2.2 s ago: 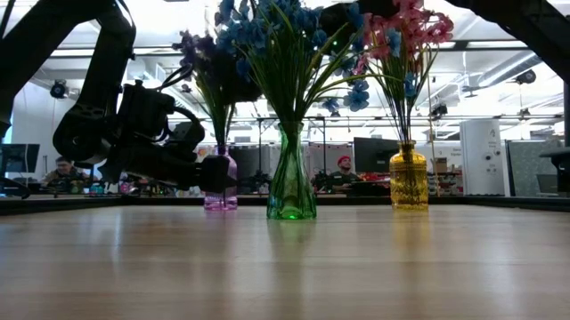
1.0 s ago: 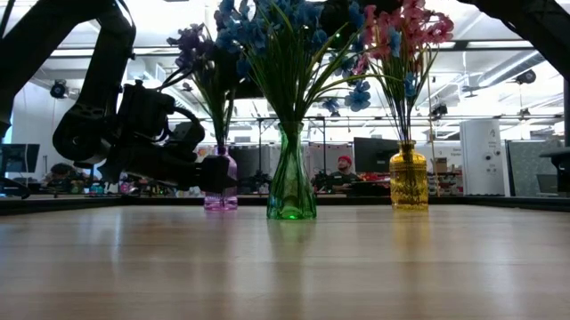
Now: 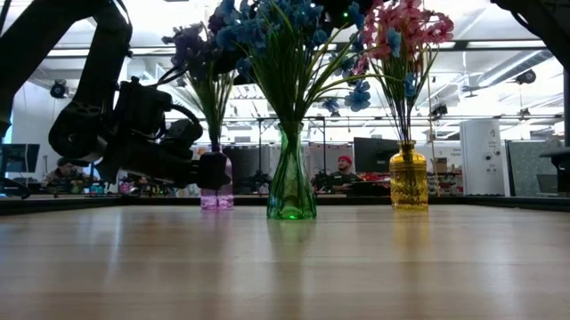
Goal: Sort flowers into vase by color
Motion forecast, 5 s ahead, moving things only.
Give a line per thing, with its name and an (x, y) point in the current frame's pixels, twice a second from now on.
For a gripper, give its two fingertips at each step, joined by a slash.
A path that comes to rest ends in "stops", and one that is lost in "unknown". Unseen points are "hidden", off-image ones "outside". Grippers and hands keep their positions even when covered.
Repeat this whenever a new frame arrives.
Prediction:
robot's left gripper: (207, 178)/(228, 179) (208, 178)/(229, 180) (206, 177)/(227, 178) (200, 168)/(221, 168) (199, 168)/(220, 168) (199, 168)/(220, 168) (193, 158)/(213, 156) (197, 133)/(211, 128) (200, 107)/(208, 98) (184, 58)/(177, 31) outside
robot's right gripper: (212, 79)/(232, 88) (212, 78)/(231, 87) (216, 67)/(236, 78) (219, 61)/(239, 72) (225, 47)/(245, 60) (239, 34)/(257, 49) outside/(267, 11) outside outside outside outside

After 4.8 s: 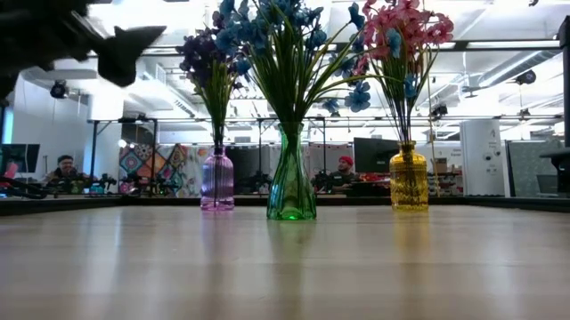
robot's left gripper: (168, 33)/outside outside outside (67, 2)/(66, 1) (85, 31)/(85, 31) (109, 42)/(108, 42) (110, 48)/(110, 48) (112, 57)/(112, 57) (113, 65)/(113, 65) (113, 70)/(113, 70) (113, 76)/(113, 76)
robot's right gripper: outside outside outside outside outside/(456, 10) (474, 42)/(443, 57) (455, 53)/(437, 65) (455, 53)/(437, 65) (459, 43)/(441, 65) (436, 100)/(430, 114) (444, 103)/(430, 120)

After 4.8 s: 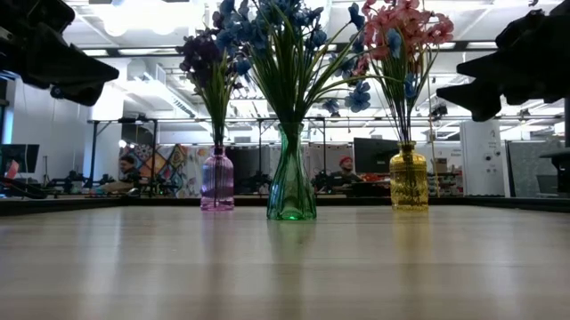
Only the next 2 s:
robot's left gripper: (113, 74)/(113, 74) (114, 80)/(114, 80) (114, 86)/(114, 86) (114, 93)/(114, 93) (114, 97)/(114, 97)
robot's right gripper: (446, 101)/(431, 117) (439, 114)/(428, 129) (435, 132)/(427, 143) stops

